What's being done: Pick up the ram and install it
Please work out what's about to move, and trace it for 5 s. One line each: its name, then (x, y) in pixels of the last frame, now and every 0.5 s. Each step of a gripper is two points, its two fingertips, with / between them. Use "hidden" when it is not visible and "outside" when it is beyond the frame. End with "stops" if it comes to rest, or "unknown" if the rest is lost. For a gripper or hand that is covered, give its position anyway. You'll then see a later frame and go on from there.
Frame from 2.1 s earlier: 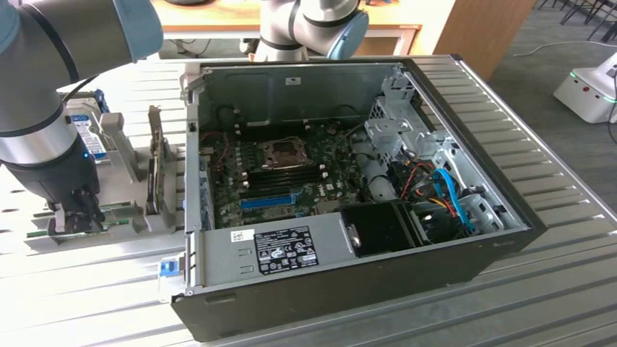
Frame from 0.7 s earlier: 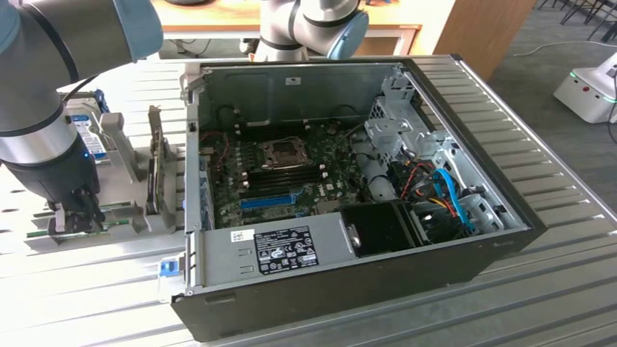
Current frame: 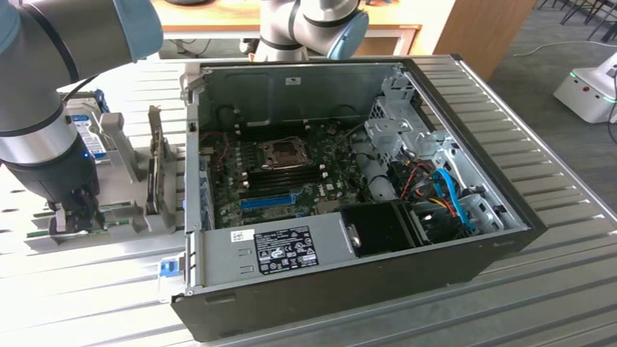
green RAM stick: (79, 229) (79, 229) (78, 229) (77, 227) (75, 224) (74, 222) (72, 220) (67, 215) (63, 210) (58, 206) (53, 201)
black robot gripper: (96, 227)/(95, 223) (96, 227)/(95, 223) (96, 227)/(95, 222) (94, 225)/(93, 220) (92, 223)/(92, 218) (90, 220)/(90, 216) (88, 218)/(88, 213) (84, 213)/(84, 208) (79, 209)/(79, 204) (75, 204)/(75, 200) (72, 199)/(72, 195)

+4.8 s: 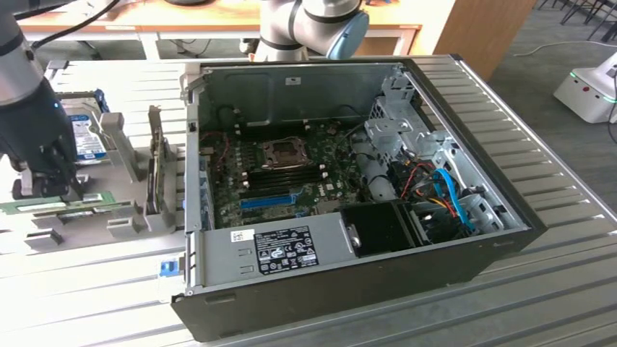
green RAM stick: (55, 203) (51, 198) (48, 193) (44, 188) (40, 182) (36, 176) (31, 170) (26, 164) (22, 157) (18, 150) (14, 144)
black robot gripper: (73, 201)/(73, 197) (70, 196)/(70, 191) (66, 191)/(66, 186) (62, 186)/(63, 181) (58, 180)/(59, 176) (54, 174)/(55, 170) (49, 168)/(49, 163) (43, 162)/(44, 157) (39, 155)/(40, 150) (34, 148)/(35, 143) (29, 141)/(30, 136)

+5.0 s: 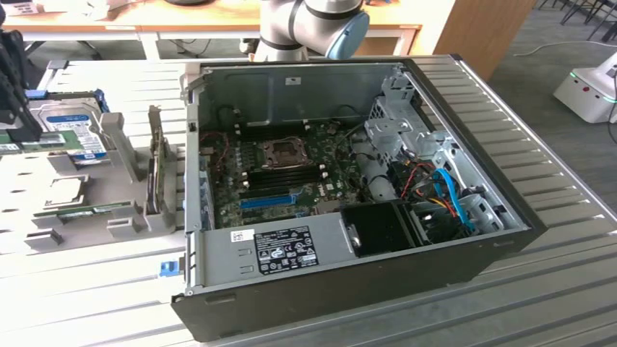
green RAM stick: (14, 144) (9, 138) (8, 137) (12, 135) (24, 134) (36, 133) (48, 132) (58, 131) (69, 130) (80, 129) (94, 129)
black robot gripper: (29, 141)/(30, 136) (23, 134)/(24, 129) (23, 133)/(24, 128) (27, 132)/(28, 127) (40, 130)/(41, 125) (54, 130)/(55, 125) (67, 129)/(68, 124) (79, 128)/(80, 123) (91, 127)/(92, 122) (103, 126)/(104, 121) (117, 125)/(118, 120)

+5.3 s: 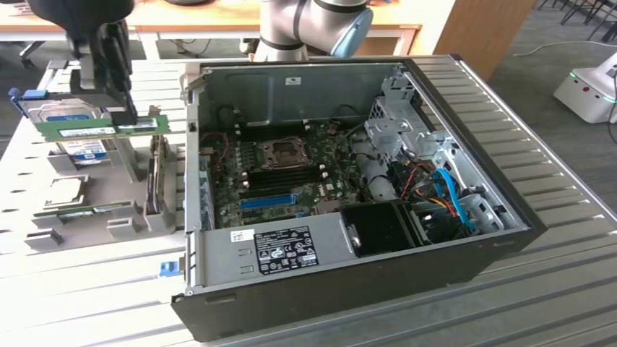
green RAM stick: (103, 128) (118, 127) (132, 126) (147, 125) (163, 124) (179, 123) (194, 122) (208, 120) (222, 120) (235, 120) (247, 119)
black robot gripper: (125, 124)/(126, 120) (140, 124)/(141, 119) (154, 123)/(155, 118) (170, 122)/(170, 117) (185, 120)/(185, 116) (200, 120)/(200, 115) (215, 119)/(215, 114) (229, 118)/(229, 113) (243, 116)/(243, 112) (256, 116)/(256, 111) (268, 115)/(268, 110)

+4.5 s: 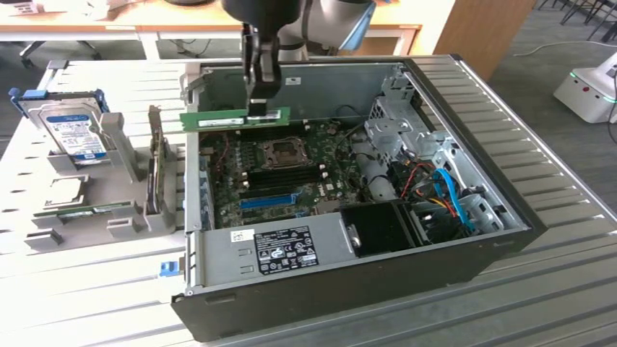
green RAM stick: (235, 120) (247, 119) (258, 118) (268, 117) (278, 116) (289, 116) (293, 116) (295, 115) (293, 111) (292, 107) (290, 103)
black robot gripper: (256, 116)/(256, 111) (268, 115)/(268, 110) (280, 114)/(280, 110) (290, 113)/(290, 109) (300, 113)/(300, 108) (310, 113)/(310, 108) (315, 112)/(315, 107) (317, 111)/(317, 106) (315, 107)/(315, 103) (313, 103)/(313, 99) (312, 99)/(312, 95)

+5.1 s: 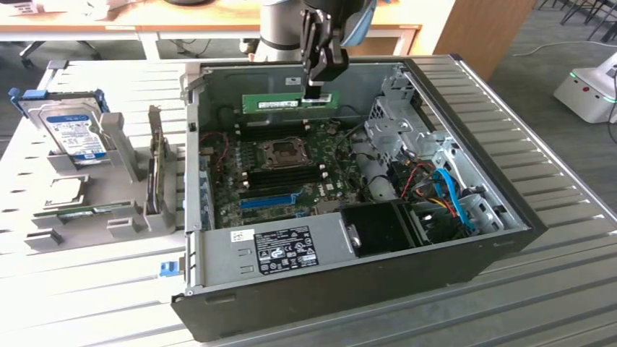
green RAM stick: (290, 102) (290, 102) (289, 102) (289, 102) (288, 101) (288, 103) (288, 107) (288, 110) (288, 112) stops
black robot gripper: (311, 98)/(311, 94) (311, 98)/(311, 94) (310, 98)/(310, 94) (309, 98)/(309, 94) (309, 97)/(309, 94) (308, 100)/(308, 96) (308, 103)/(308, 99) (308, 106)/(308, 102) stops

